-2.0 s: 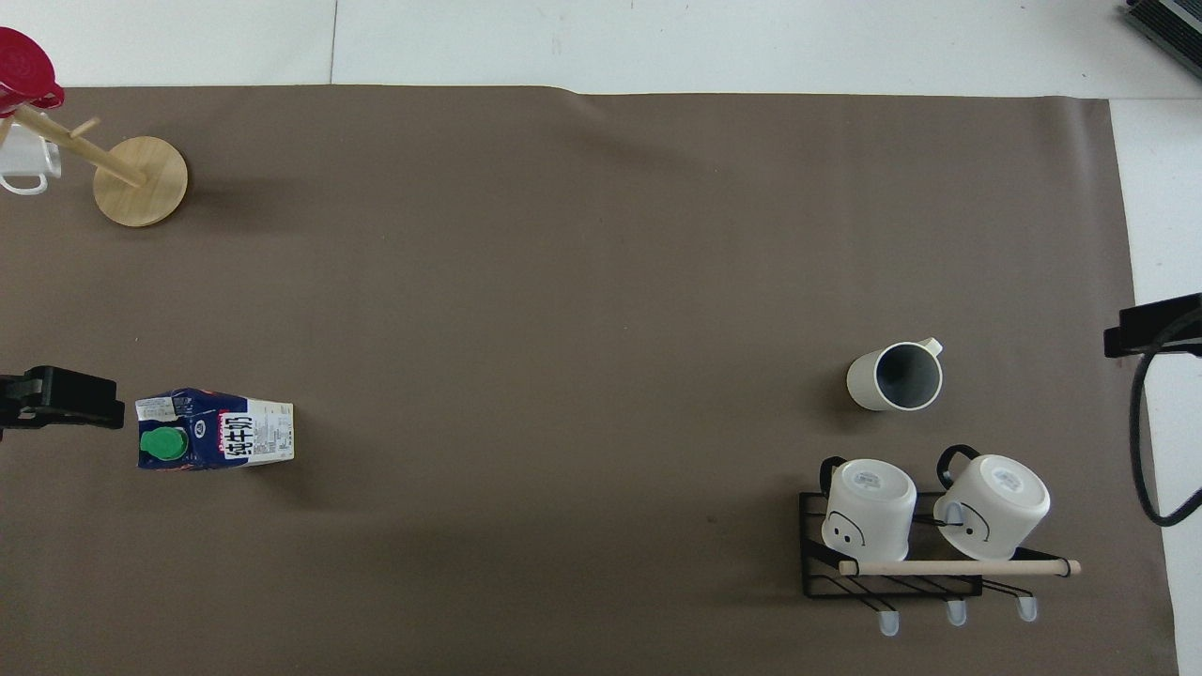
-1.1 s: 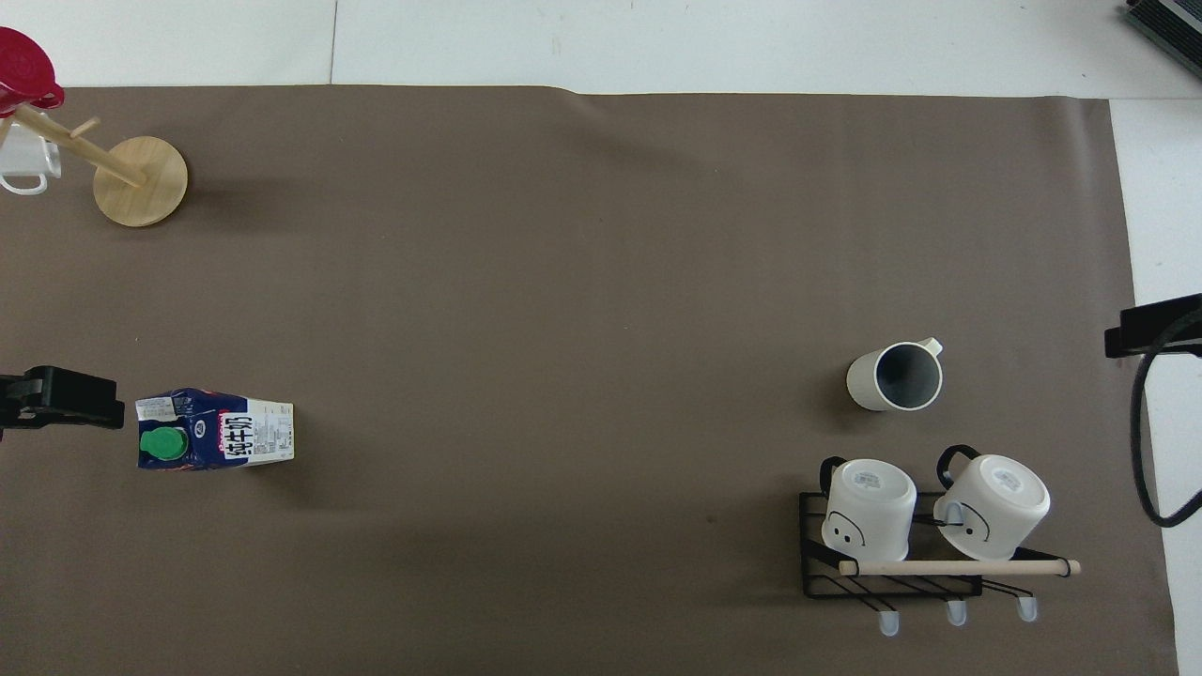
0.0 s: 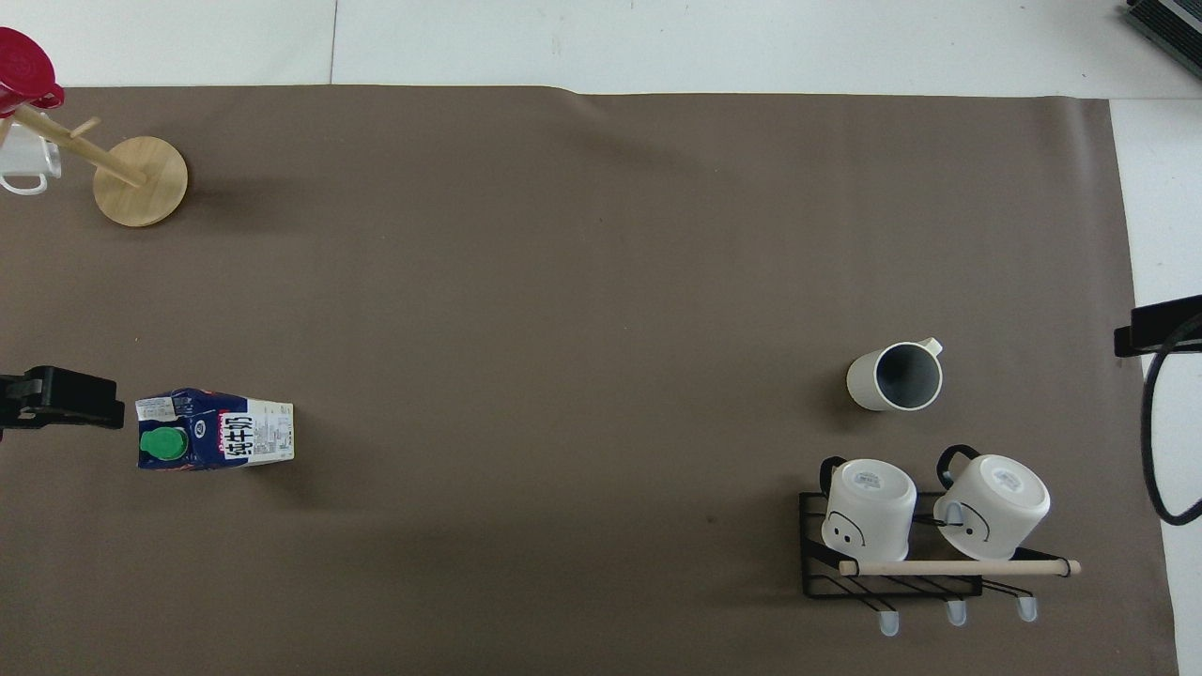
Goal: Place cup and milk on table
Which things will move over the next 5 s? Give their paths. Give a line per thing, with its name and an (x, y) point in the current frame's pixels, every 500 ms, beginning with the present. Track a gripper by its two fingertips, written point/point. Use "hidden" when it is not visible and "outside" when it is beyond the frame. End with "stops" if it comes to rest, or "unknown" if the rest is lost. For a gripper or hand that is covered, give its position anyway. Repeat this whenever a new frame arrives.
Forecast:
white mug with dark interior: (896, 376) (896, 376) (896, 376) (896, 376) (896, 376) (896, 376) (896, 376) (896, 376) (895, 366) (890, 338) (848, 324)
robot's right gripper: outside/(1126, 342) outside/(1124, 343) (1200, 332)/(1093, 323) (1119, 326)/(1020, 319) (985, 342)/(901, 336) (931, 353)/(858, 343) (916, 363)/(846, 352) (908, 364)/(841, 354) (877, 360)/(862, 358) (875, 329)/(872, 328) (834, 304)/(831, 303)

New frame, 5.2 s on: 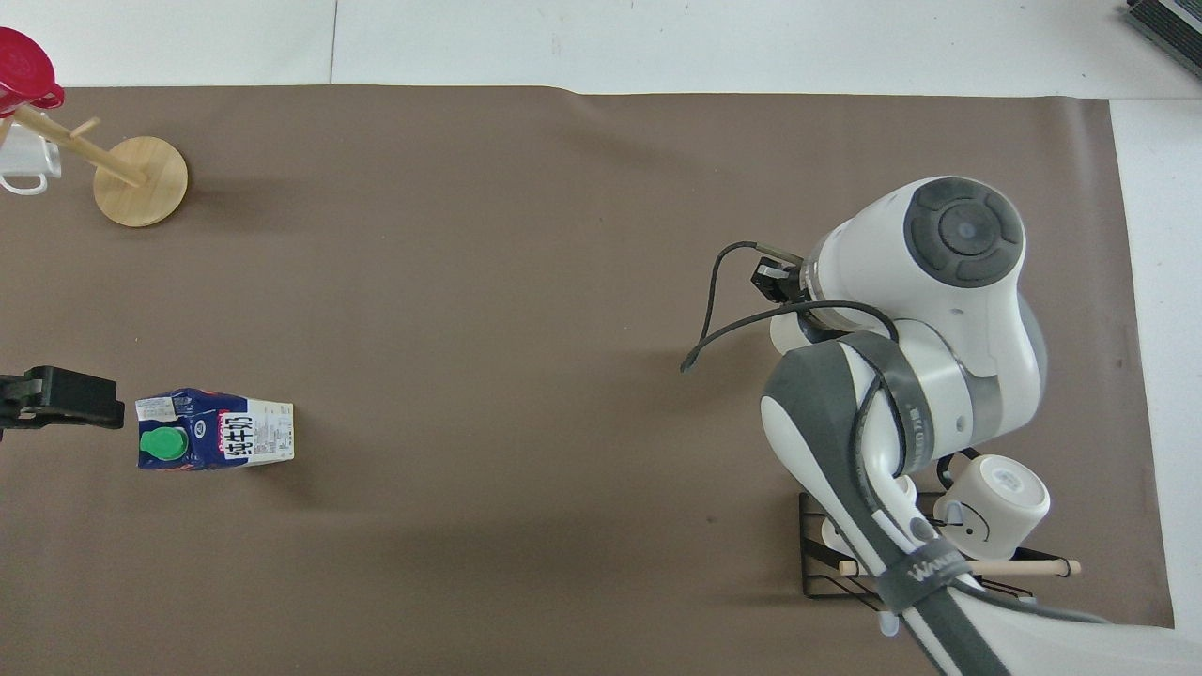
white mug with dark interior: (809, 325) (710, 362) hidden hidden hidden hidden hidden (625, 387) stops
blue milk carton with green cap: (216, 430) (216, 430) (216, 430) (216, 430) (216, 430) (216, 430) (216, 430) (214, 429) (263, 416) (322, 403) (427, 407)
robot's left gripper: (111, 413)/outside (111, 413)/outside (106, 410)/outside (111, 406)/outside (177, 407)/(79, 415) (211, 413)/(122, 417) (228, 420)/(145, 417) (206, 421)/(154, 418) (200, 418)/(162, 415) (301, 395)/(263, 395) (427, 396)/(390, 399)
robot's right gripper: (786, 308)/(783, 306) (692, 342)/(689, 340) (617, 372)/(614, 370) (609, 371)/(607, 369) (605, 373)/(603, 371) (614, 379)/(596, 367) (642, 371)/(577, 341) (747, 356)/(668, 334) (904, 336)/(816, 325) (1041, 316)/(951, 303) (1123, 306)/(1026, 291)

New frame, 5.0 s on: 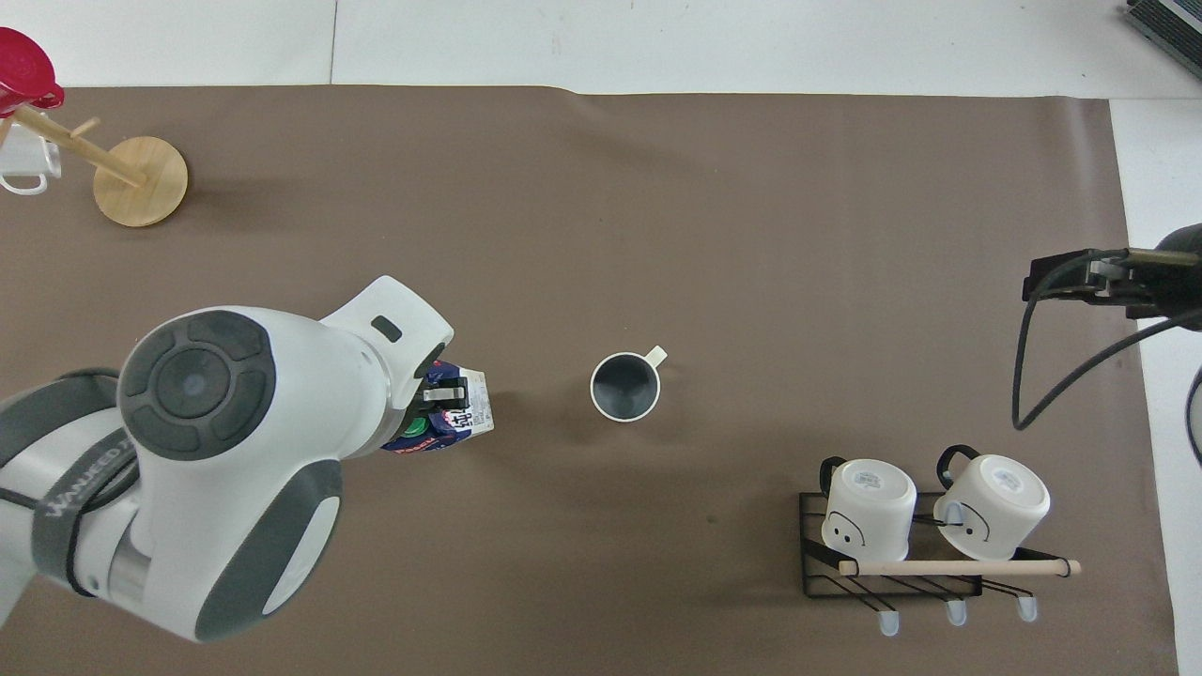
blue milk carton with green cap: (434, 407) (500, 406) stops
robot's left gripper: (433, 396)/(396, 399) (504, 393)/(471, 397) (504, 392)/(470, 396) (504, 392)/(469, 397) (507, 392)/(466, 397) (522, 391)/(451, 399) (510, 384)/(426, 393) (336, 342)/(236, 341) (170, 332)/(60, 327) (144, 340)/(35, 334) (143, 341)/(34, 335)
robot's right gripper: (1128, 304)/(1030, 289) outside/(1102, 299) outside/(1125, 333) stops

